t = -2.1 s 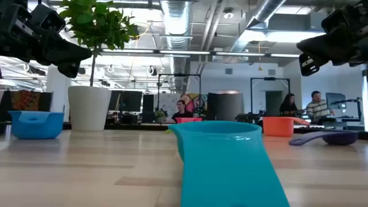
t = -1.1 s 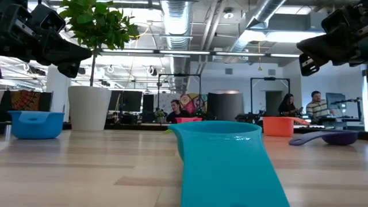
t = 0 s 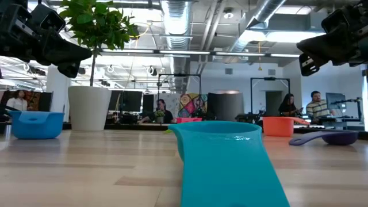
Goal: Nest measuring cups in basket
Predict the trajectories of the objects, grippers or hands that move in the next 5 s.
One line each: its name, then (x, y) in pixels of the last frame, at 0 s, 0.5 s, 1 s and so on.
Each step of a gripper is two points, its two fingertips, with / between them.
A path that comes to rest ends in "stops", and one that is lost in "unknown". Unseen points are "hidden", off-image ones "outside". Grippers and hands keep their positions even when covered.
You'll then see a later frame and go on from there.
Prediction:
robot's left gripper: (90, 54)/(90, 54) (91, 54)/(91, 54) (98, 55)/(98, 55) (102, 69)/(102, 69) (126, 54)/(126, 54) (146, 10)/(146, 10) (158, 19)/(158, 19) (176, 55)/(176, 54) (198, 64)/(206, 56) (183, 70)/(192, 65) (185, 88)/(195, 84)
robot's right gripper: (302, 46)/(299, 49) (302, 46)/(299, 49) (302, 46)/(299, 49) (302, 43)/(299, 47) (292, 51)/(290, 55) (285, 49)/(284, 53) (287, 31)/(286, 33) (280, 17)/(279, 18) (276, 20)/(278, 25) (272, 39)/(276, 47) (273, 46)/(276, 52)

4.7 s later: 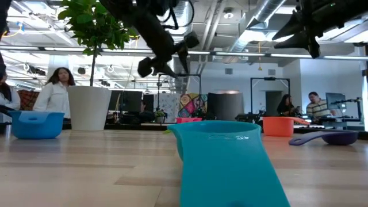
pink measuring cup: (189, 124) (189, 124) (189, 124) (190, 124) (198, 115) (209, 105) (220, 95) (221, 94) (220, 94) (223, 95) (240, 94)
robot's left gripper: (181, 78)/(190, 73) (179, 97)/(188, 95) (171, 115)/(180, 114) (176, 125)/(185, 123) (182, 124)/(183, 124) (210, 101)/(211, 100) (214, 94)/(214, 94) (212, 95)/(213, 95) (212, 96)/(212, 96) (212, 96)/(213, 95) (238, 97)/(239, 96)
robot's right gripper: (272, 41)/(274, 48) (274, 45)/(279, 53) (269, 62)/(279, 71) (269, 63)/(279, 72) (269, 63)/(279, 72) (293, 81)/(302, 84) (323, 101)/(323, 101) (338, 114)/(339, 114) (318, 123)/(318, 123) (296, 122)/(296, 122) (307, 89)/(307, 89)

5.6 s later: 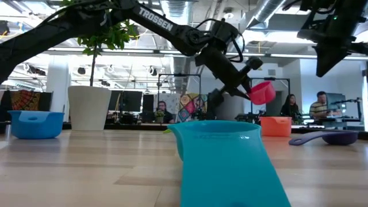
pink measuring cup: (262, 93) (267, 100) (269, 104) (270, 110) (272, 118) (273, 122) stops
robot's left gripper: (251, 97)/(252, 96) (255, 97)/(255, 97) (258, 109)/(259, 108) (258, 111)/(261, 108) (259, 113)/(265, 106) (246, 91)/(253, 86) (210, 73)/(217, 71) (179, 55)/(183, 54) (138, 36)/(140, 35) (59, 86)/(65, 84) (20, 106)/(32, 106)
robot's right gripper: (319, 76)/(320, 76) (319, 76)/(320, 76) (320, 76)/(321, 76) (320, 76)/(321, 76) (319, 75)/(321, 76) (315, 74)/(317, 75) (302, 71)/(304, 72) (294, 67)/(297, 69) (284, 67)/(287, 69) (278, 76)/(281, 78) (273, 79)/(276, 81)

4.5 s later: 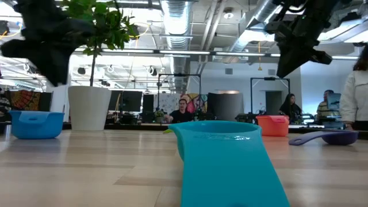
blue measuring cup: (37, 124) (37, 124) (37, 124) (81, 109) (131, 83) (189, 74) (241, 70) (266, 82) (266, 90) (268, 92) (267, 100)
robot's left gripper: (59, 86)/(65, 84) (20, 106)/(32, 106) (23, 121)/(30, 120) (77, 110)/(77, 110) (129, 86)/(129, 86) (179, 79)/(179, 79) (234, 76)/(234, 76) (258, 87)/(258, 87) (251, 92)/(251, 92) (261, 95)/(261, 95) (258, 100)/(259, 99)
robot's right gripper: (278, 76)/(281, 78) (273, 79)/(276, 81) (274, 78)/(277, 80) (281, 64)/(284, 66) (322, 56)/(325, 57) (338, 51)/(339, 51) (339, 43)/(340, 44) (341, 40)/(341, 40) (340, 39)/(340, 40) (336, 39)/(337, 40) (333, 41)/(334, 42)

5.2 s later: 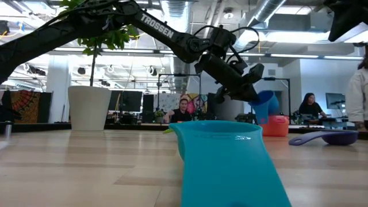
blue measuring cup: (264, 105) (267, 108) (269, 118) stops
robot's left gripper: (257, 100)/(259, 99) (257, 100)/(259, 99) (256, 107)/(258, 105) (245, 116)/(245, 116) (266, 109)/(266, 109) (245, 105)/(245, 105) (250, 116)/(250, 116) (255, 120)/(255, 120) (251, 122)/(251, 122) (258, 118)/(258, 118) (254, 119)/(254, 119)
robot's right gripper: (331, 41)/(332, 41) (330, 42)/(331, 42) (330, 42)/(331, 42) (330, 42)/(332, 42) (330, 42)/(332, 42) (329, 60)/(330, 60) (310, 94)/(310, 94) (298, 115)/(298, 115) (292, 123)/(292, 123) (282, 118)/(282, 118) (279, 110)/(279, 110)

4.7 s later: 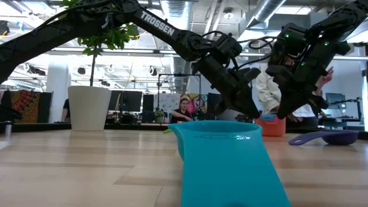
robot's left gripper: (260, 116)/(260, 116) (243, 114)/(243, 114) (228, 81)/(228, 81) (209, 69)/(209, 69) (209, 43)/(209, 43) (131, 50)/(131, 50) (31, 65)/(31, 64) outside outside outside (20, 78)/(19, 78)
robot's right gripper: (279, 116)/(279, 116) (276, 99)/(277, 99) (268, 67)/(268, 68) (270, 54)/(271, 54) outside outside outside/(255, 9) (246, 1)/(250, 14) (246, 1)/(250, 14) (247, 3)/(251, 16) (259, 15)/(263, 25)

